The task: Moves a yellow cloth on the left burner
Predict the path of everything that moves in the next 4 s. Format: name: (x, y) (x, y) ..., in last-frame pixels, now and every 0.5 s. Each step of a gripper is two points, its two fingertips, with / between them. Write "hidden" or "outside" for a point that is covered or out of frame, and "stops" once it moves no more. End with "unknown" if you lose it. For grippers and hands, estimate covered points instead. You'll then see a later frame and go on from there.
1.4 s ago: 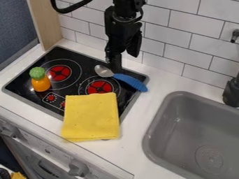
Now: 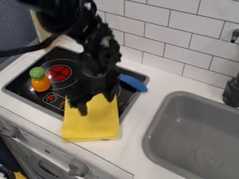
yellow cloth: (91, 117) (91, 117) (91, 111) (86, 98) (77, 86) (74, 76) (69, 66) (64, 64) (65, 67)
orange toy with green top: (40, 80) (40, 80) (40, 80) (40, 80) (40, 80) (33, 75) stops
black robot gripper: (84, 115)/(110, 101) (87, 118)/(111, 106) (88, 110)/(111, 99) (84, 96)/(103, 85) (78, 83)/(96, 73) (75, 71)/(90, 62) (72, 62)/(85, 54) (65, 60)/(79, 52) (64, 56)/(78, 45)

